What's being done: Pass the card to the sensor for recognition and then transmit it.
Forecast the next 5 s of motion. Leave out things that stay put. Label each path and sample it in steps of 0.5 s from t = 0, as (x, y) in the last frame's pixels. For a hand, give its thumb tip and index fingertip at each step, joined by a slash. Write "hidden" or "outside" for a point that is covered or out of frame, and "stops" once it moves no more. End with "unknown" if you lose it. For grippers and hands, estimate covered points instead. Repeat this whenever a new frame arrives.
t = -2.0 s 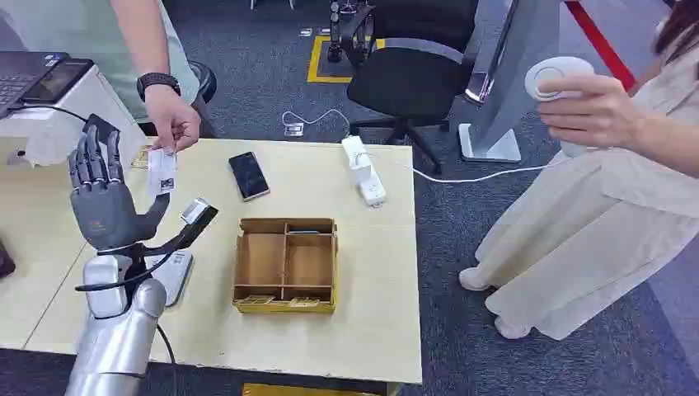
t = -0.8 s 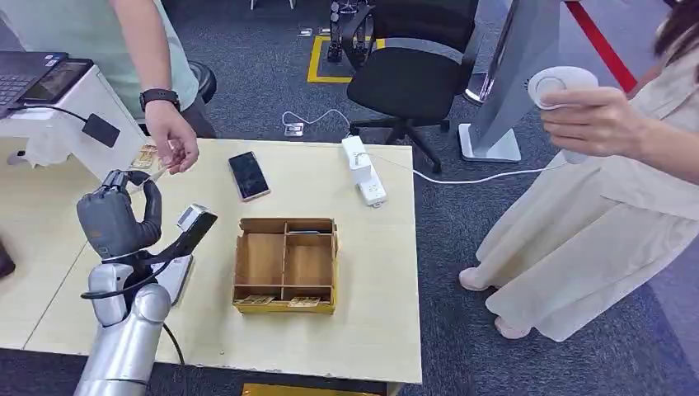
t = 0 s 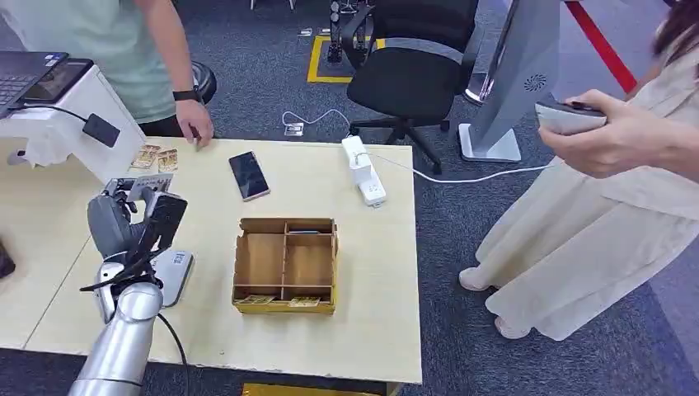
white ID card: (151, 186) (150, 196) (150, 205) (151, 221) (155, 245) (158, 258) (158, 259) (155, 257) (152, 261) (150, 269) (162, 251)
white handheld controller: (578, 123) (602, 143) (626, 164) (626, 192) (603, 219) (588, 225) (579, 228) (571, 250) (561, 250) (548, 237) (569, 140)
robot hand: (149, 193)/(138, 180) (145, 201)/(133, 189) (141, 209)/(128, 198) (143, 224)/(130, 212) (151, 245)/(142, 234) (153, 258)/(147, 245) (152, 259)/(145, 245) (150, 258)/(141, 243) (148, 262)/(138, 247) (145, 270)/(135, 256) (156, 254)/(149, 238)
human hand on the left: (190, 141)/(198, 148) (185, 138)/(193, 144) (181, 135)/(188, 139) stops
human hand on the right: (567, 101)/(540, 129) (589, 121)/(564, 151) (611, 141)/(588, 172) (613, 169)/(591, 203) (593, 196)/(574, 231) (579, 202)/(562, 238) (568, 206)/(554, 242) (561, 228)/(551, 265) (551, 229)/(542, 268) (540, 217)/(531, 256) (564, 115)/(537, 152)

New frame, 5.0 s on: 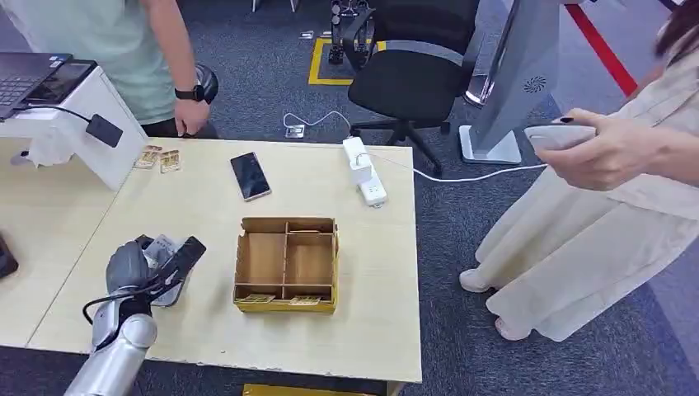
white ID card: (162, 251) (147, 199) (137, 174) (136, 161) (155, 154) (170, 153) (193, 164) stops
gold patterned card: (167, 161) (167, 161) (167, 161) hidden hidden (167, 161) (168, 161) (175, 145) (150, 153) (151, 154) (144, 155)
white handheld controller: (569, 140) (550, 118) (525, 100) (537, 86) (569, 101) (610, 125) (665, 153) (690, 154) (697, 152) (690, 160) (641, 110)
robot hand: (156, 254)/(149, 238) (147, 202)/(130, 190) (137, 177)/(117, 167) (134, 169)/(107, 149) (137, 184)/(89, 128) (134, 190)/(77, 126) (134, 207)/(72, 138) (149, 228)/(93, 171) (152, 249)/(111, 186) (152, 251)/(112, 187) (166, 271)/(143, 205)
human hand on the left: (180, 133)/(188, 136) (153, 142)/(175, 156) (142, 155)/(169, 164) (135, 150)/(142, 157) (158, 144)/(165, 150) (171, 147)/(178, 157) (165, 151)/(176, 158) (169, 136)/(179, 145) (143, 141)/(152, 151) (147, 143)/(156, 151) (140, 144)/(148, 152)
human hand on the right: (564, 115)/(537, 152) (548, 93)/(518, 130) (523, 73)/(493, 113) (535, 58)/(498, 97) (565, 73)/(533, 105) (611, 100)/(579, 119) (668, 125)/(639, 141) (697, 132)/(679, 144) (697, 138)/(687, 148) (692, 141)/(667, 152) (635, 78)/(608, 90)

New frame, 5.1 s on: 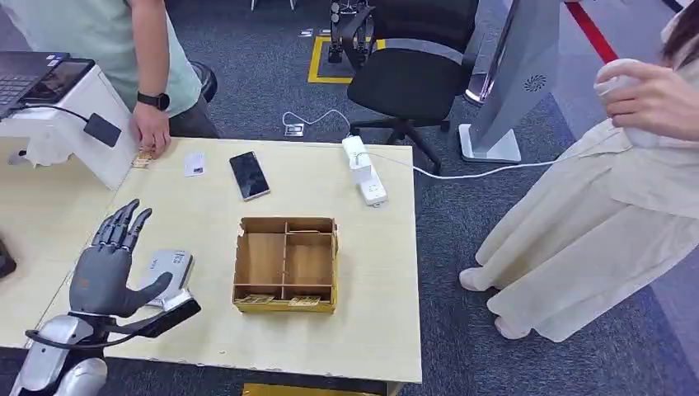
white handheld controller: (631, 100) (605, 87) (621, 92) (613, 100) (587, 107) (616, 144) (654, 156) (682, 164) (679, 193) (661, 190) (643, 199)
robot hand: (169, 275)/(150, 209) (228, 252)/(222, 188) (257, 238)/(257, 174) (232, 237)/(223, 173) (222, 244)/(211, 180) (235, 238)/(230, 175) (227, 259)/(221, 197) (206, 273)/(194, 210) (190, 292)/(175, 228) (198, 306)/(187, 242) (216, 310)/(208, 246)
human hand on the left: (139, 144)/(146, 152) (148, 142)/(160, 150) (176, 135)/(189, 148) (179, 133)/(193, 147) (174, 134)/(185, 147) (143, 123)/(151, 137) (69, 77)/(78, 107) (64, 67)/(70, 101) (67, 61)/(66, 96) stops
human hand on the right: (624, 66)/(596, 78) (603, 49)/(577, 60) (615, 56)/(587, 70) (608, 67)/(579, 79) (583, 78)/(555, 87) (608, 116)/(579, 125) (646, 130)/(616, 139) (684, 148)/(656, 158) (677, 176)/(648, 187) (651, 168)/(622, 176) (630, 178)/(601, 186)

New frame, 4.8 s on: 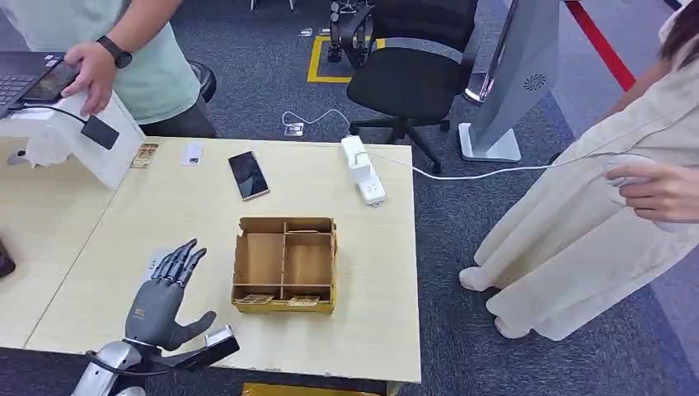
white handheld controller: (648, 190) (637, 212) (671, 234) (685, 238) (695, 226) (697, 247) (694, 229) (697, 207) (677, 203) (658, 143) (665, 138)
robot hand: (213, 313)/(205, 249) (220, 305)/(213, 242) (213, 311)/(211, 248) (187, 322)/(179, 258) (182, 326)/(176, 264) (185, 325)/(177, 260) (173, 322)/(162, 257) (167, 316)/(157, 252) (152, 298)/(151, 233) (176, 268)/(169, 204) (192, 254)/(194, 190)
human hand on the right: (635, 167)/(606, 175) (623, 194)/(594, 202) (670, 210)/(636, 233) (688, 220)/(659, 242) (696, 216)/(671, 228) (697, 237)/(684, 252) (697, 220)/(675, 232) (697, 199)/(682, 211) (683, 193)/(653, 205) (641, 117)/(611, 132) (651, 115)/(623, 132)

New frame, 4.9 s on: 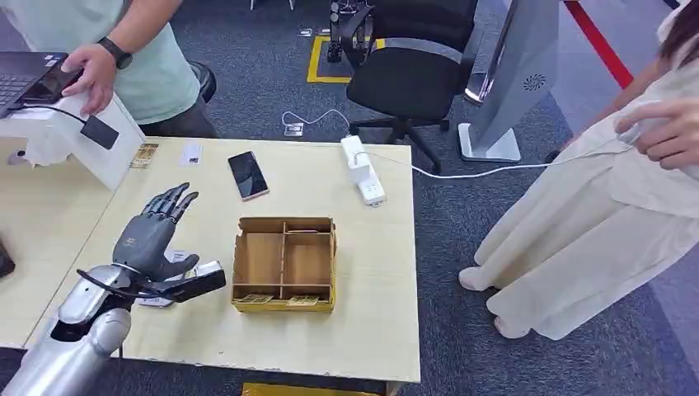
white handheld controller: (662, 137) (677, 141) (680, 148) (669, 163) (653, 162) (658, 163) (683, 167) hidden (697, 163) hidden hidden
robot hand: (197, 257)/(198, 193) (171, 244)/(177, 179) (168, 260)/(172, 196) (167, 279)/(173, 214) (174, 274)/(182, 210) (191, 267)/(199, 204) (186, 276)/(194, 214) (164, 291)/(176, 227) (155, 299)/(169, 233) (157, 305)/(171, 239) (162, 322)/(178, 255)
human hand on the right: (644, 113)/(616, 129) (675, 125)/(649, 144) (679, 134)/(652, 153) (658, 145)/(630, 162) (632, 138)/(604, 154) (639, 139)/(611, 156) (676, 152)/(657, 169) (697, 162)/(689, 175) (697, 161)/(690, 173) outside outside

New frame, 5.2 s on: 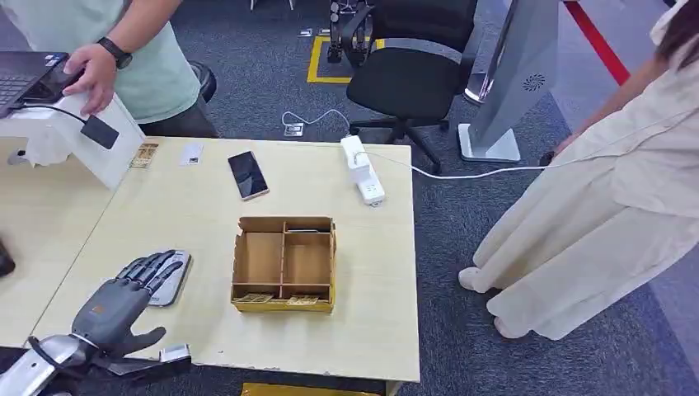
white handheld controller: hidden hidden hidden (675, 115) (664, 107) (656, 104) (657, 108) (654, 115) (657, 120) (672, 133) (686, 135)
robot hand: (164, 330)/(181, 264) (187, 340)/(208, 275) (211, 349)/(234, 286) (236, 354)/(262, 292) (269, 341)/(295, 281) (291, 328)/(308, 267) (293, 316)/(310, 256) (285, 312)/(305, 253) (276, 310)/(299, 251) (264, 312)/(287, 256) (247, 318)/(270, 263)
human hand on the right: outside outside outside (666, 94)/(641, 108) (651, 80)/(625, 94) (643, 75)/(616, 92) (642, 80)/(615, 96) (641, 86)/(614, 100) (640, 93)/(615, 107) (660, 108)/(635, 127) (677, 112)/(653, 130)

